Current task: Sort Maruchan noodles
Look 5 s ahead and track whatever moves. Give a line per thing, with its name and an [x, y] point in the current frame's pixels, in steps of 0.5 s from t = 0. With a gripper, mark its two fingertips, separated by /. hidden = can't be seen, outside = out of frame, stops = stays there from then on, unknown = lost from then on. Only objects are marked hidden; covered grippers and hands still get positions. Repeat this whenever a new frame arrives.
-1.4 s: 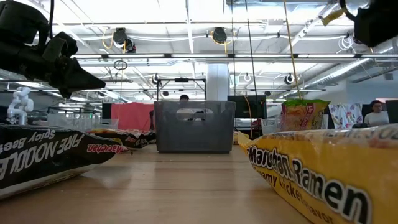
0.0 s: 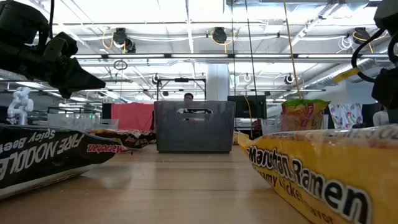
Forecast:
pink and green lime chili shrimp ramen packet: hidden hidden hidden [391, 132] [367, 126] [341, 119] [302, 113] [270, 96] [269, 82] [275, 94] [282, 105]
robot's right gripper: outside outside outside outside [389, 105]/[389, 106] [332, 87]/[332, 87] [304, 88]/[304, 88] [278, 67]/[278, 67] [270, 50]/[270, 50] [279, 53]/[279, 53] [288, 76]/[288, 76]

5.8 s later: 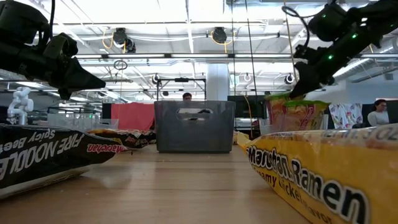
pink and green lime chili shrimp ramen packet: [286, 116] [294, 109] [294, 114] [295, 117] [294, 118] [292, 122] [290, 125] stops
robot's left gripper: [106, 87]/[106, 87] [106, 87]/[106, 87] [106, 87]/[106, 87] [106, 87]/[106, 87] [106, 87]/[106, 87] [106, 87]/[106, 87] [111, 68]/[111, 67] [112, 42]/[112, 42] [134, 52]/[134, 52] [184, 55]/[185, 55] [235, 48]/[235, 48]
robot's right gripper: [291, 96]/[291, 96] [302, 90]/[302, 90] [305, 98]/[305, 98] [304, 98]/[304, 98] [304, 98]/[305, 97] [297, 82]/[298, 82] [297, 73]/[299, 73] [293, 51]/[295, 53] [293, 48]/[295, 49] [305, 40]/[306, 42] [326, 35]/[327, 37]

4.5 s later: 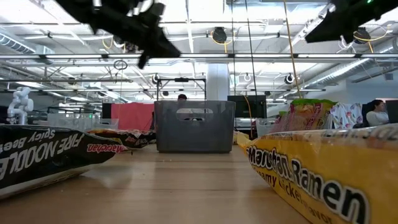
robot's left gripper: [184, 55]/[185, 55] [235, 48]/[235, 48] [249, 47]/[249, 47] [246, 50]/[246, 50] stops
robot's right gripper: [305, 40]/[306, 42] [326, 35]/[327, 37] [350, 51]/[349, 53] [354, 68]/[350, 70] [350, 80]/[346, 82] [335, 93]/[332, 94] [335, 109]/[333, 109] [325, 110]/[324, 109] [333, 118]/[329, 117] [333, 111]/[328, 109] [325, 112]/[320, 110]

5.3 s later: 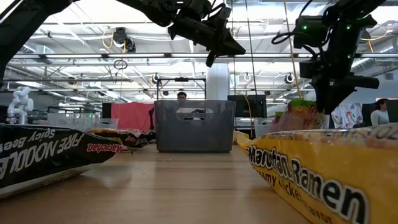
robot's left gripper: [245, 52]/[245, 52] [245, 52]/[245, 52] [245, 52]/[245, 52] [244, 53]/[245, 53] [243, 55]/[244, 55] [252, 69]/[252, 68] [271, 80]/[271, 80] [272, 88]/[272, 88] [276, 86]/[277, 86] stops
robot's right gripper: [326, 114]/[320, 112] [321, 116]/[316, 114] [321, 121]/[316, 119] [320, 124]/[319, 124] [324, 124]/[324, 124] [327, 121]/[327, 121] stops

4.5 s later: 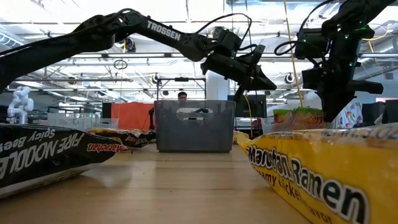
robot's left gripper: [276, 87]/[276, 87] [276, 87]/[276, 87] [274, 91]/[274, 91] [277, 84]/[277, 84] [273, 82]/[273, 82] [281, 96]/[281, 96] [283, 104]/[283, 104] stops
robot's right gripper: [328, 122]/[328, 122] [328, 121]/[328, 121] [328, 121]/[328, 121] [328, 121]/[328, 121] [326, 121]/[326, 121] [324, 120]/[324, 120] [321, 120]/[321, 120] [322, 120]/[322, 120] [325, 121]/[322, 120] [325, 114]/[322, 112] [320, 103]/[317, 101]

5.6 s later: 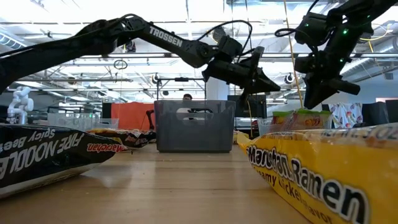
robot's left gripper: [279, 87]/[279, 87] [274, 80]/[274, 80] stops
robot's right gripper: [309, 109]/[306, 107] [312, 101]/[310, 99] [327, 105]/[323, 103] [327, 105]/[323, 104] [311, 106]/[309, 104] [300, 111]/[297, 109] [301, 113]/[298, 112] [294, 112]/[292, 111] [298, 114]/[297, 114] stops

